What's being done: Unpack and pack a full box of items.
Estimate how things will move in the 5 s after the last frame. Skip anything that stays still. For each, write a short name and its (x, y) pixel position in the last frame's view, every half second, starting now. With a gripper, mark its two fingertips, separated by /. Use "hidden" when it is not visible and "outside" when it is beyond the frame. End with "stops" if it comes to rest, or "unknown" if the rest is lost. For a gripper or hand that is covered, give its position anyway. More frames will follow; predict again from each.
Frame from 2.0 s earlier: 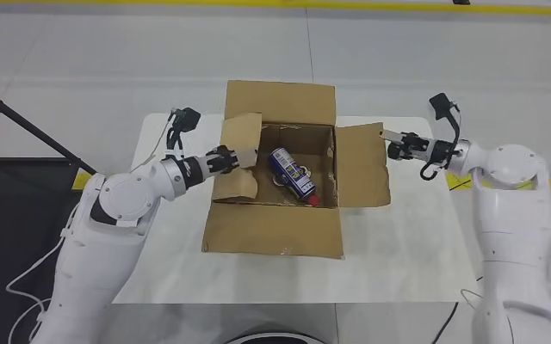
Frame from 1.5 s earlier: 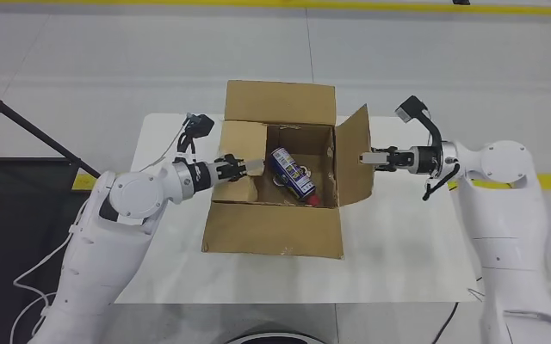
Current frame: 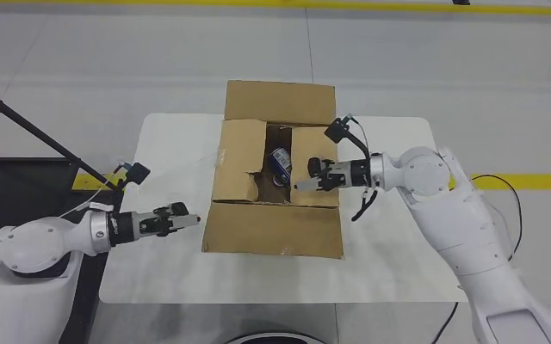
robot's left gripper: (185, 213)/(198, 219) (204, 238)/(210, 252) (212, 234)/(209, 252) (215, 216)/(210, 236) (217, 197)/(216, 210) (216, 182)/(224, 185) (218, 177)/(232, 176) (221, 176)/(239, 173) (223, 173)/(243, 169) (194, 152)/(201, 141) (177, 151)/(176, 135)
robot's right gripper: (295, 187)/(310, 167) (295, 185)/(310, 164) (315, 138)/(326, 133) (322, 92)/(340, 105) (317, 88)/(340, 105) (321, 91)/(335, 107) (334, 90)/(336, 103) (335, 111)/(330, 122) (327, 134)/(325, 154) (322, 136)/(322, 159) (322, 136)/(322, 159)

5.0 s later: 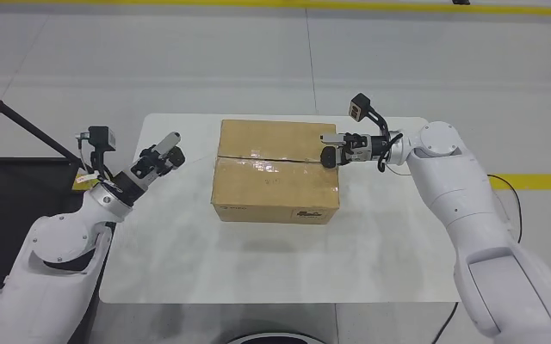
clear tape strip: (178, 168) (178, 168) (180, 163) (181, 159) (182, 153) (183, 141) (197, 132) (217, 133) (234, 138) (248, 145) (261, 150)
robot's left gripper: (177, 151)/(176, 135) (177, 189)/(167, 157) (186, 185)/(177, 152) (183, 173)/(162, 140) (154, 143)/(124, 114) (156, 125)/(127, 96) (174, 109)/(156, 85) (215, 108)/(206, 88) (246, 115)/(248, 99) (277, 124)/(289, 107) (298, 127)/(315, 110)
robot's right gripper: (322, 136)/(322, 159) (322, 136)/(322, 159) (322, 136)/(322, 159) (322, 136)/(322, 159) (322, 136)/(322, 159) (329, 133)/(325, 153) (353, 139)/(342, 155) (367, 147)/(353, 162) (372, 150)/(357, 166) (384, 156)/(367, 171) (400, 160)/(379, 176)

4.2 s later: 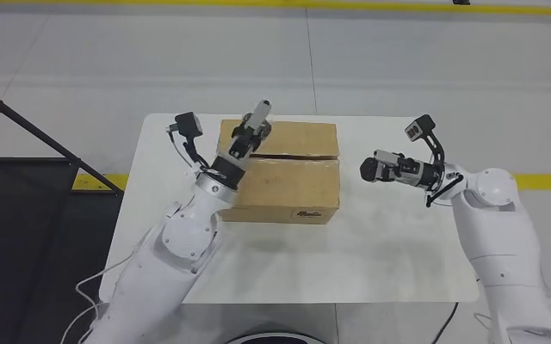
clear tape strip: (240, 142) (253, 147) (267, 153) (274, 155) (278, 157) stops
robot's left gripper: (259, 119)/(266, 104) (286, 126)/(300, 109) (307, 131)/(325, 112) (323, 137)/(344, 118) (325, 126)/(342, 104) (233, 110)/(224, 81) (252, 144)/(245, 113) (259, 150)/(261, 119) (245, 151)/(242, 119) (223, 148)/(211, 116) (214, 152)/(200, 120)
robot's right gripper: (376, 152)/(361, 168) (390, 157)/(371, 173) (405, 162)/(384, 178) (417, 170)/(393, 185) (413, 173)/(390, 187) (372, 139)/(350, 154) (323, 134)/(314, 153) (318, 134)/(313, 157) (294, 135)/(297, 158) (253, 140)/(264, 162) (245, 135)/(257, 157)

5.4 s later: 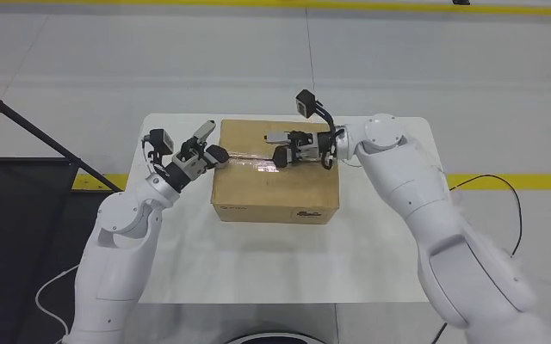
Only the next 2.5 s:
robot's left gripper: (223, 153)/(211, 121) (230, 153)/(219, 121) (232, 154)/(224, 122) (233, 155)/(224, 123) (232, 156)/(221, 125) (189, 137)/(160, 110)
robot's right gripper: (265, 136)/(275, 158) (293, 139)/(301, 161) (329, 144)/(327, 166) (350, 143)/(341, 166) (348, 146)/(339, 171) (381, 145)/(362, 166)

